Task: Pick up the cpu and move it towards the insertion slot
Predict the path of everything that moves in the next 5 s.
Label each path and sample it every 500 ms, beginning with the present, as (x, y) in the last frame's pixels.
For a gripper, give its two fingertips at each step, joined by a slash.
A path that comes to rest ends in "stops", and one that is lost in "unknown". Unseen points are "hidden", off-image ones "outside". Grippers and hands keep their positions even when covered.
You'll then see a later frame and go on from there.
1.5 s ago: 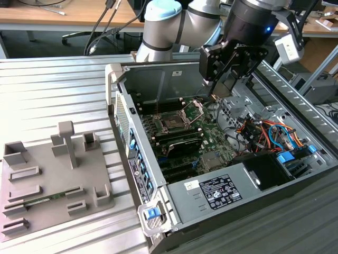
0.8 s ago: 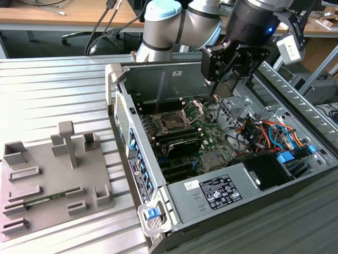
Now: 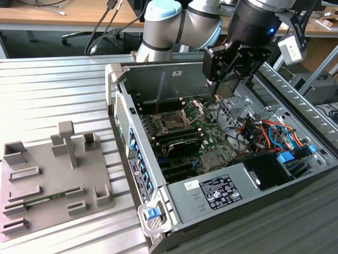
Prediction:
square gray CPU: (224, 91) (225, 91) (226, 91) (227, 92) (228, 92) (229, 92) (230, 93) stops
gripper: (228, 91)/(211, 94) (229, 91)/(212, 94) (229, 91)/(213, 94) (230, 92)/(214, 95) (232, 92)/(215, 95) (232, 92)/(216, 95) (233, 93)/(217, 96) stops

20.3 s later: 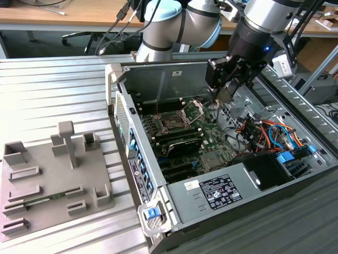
square gray CPU: (224, 96) (224, 96) (223, 96) (223, 96) (223, 96) (222, 95) (221, 94) (220, 92) (219, 91) (218, 90) (217, 89)
gripper: (227, 95)/(212, 98) (227, 95)/(212, 98) (227, 95)/(212, 98) (227, 95)/(212, 98) (226, 95)/(211, 98) (225, 94)/(210, 97) (224, 93)/(209, 96) (223, 92)/(208, 94) (222, 91)/(207, 93) stops

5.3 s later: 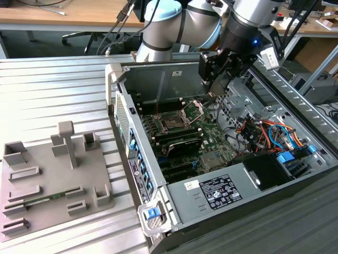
square gray CPU: (217, 88) (216, 87) (215, 87) (214, 86) (214, 85) (213, 84) (212, 84) (212, 83) (211, 83) stops
gripper: (220, 88)/(205, 91) (219, 87)/(205, 90) (219, 87)/(204, 89) (218, 86)/(203, 88) (217, 85)/(203, 88) (217, 84)/(202, 87) (216, 83)/(201, 86) stops

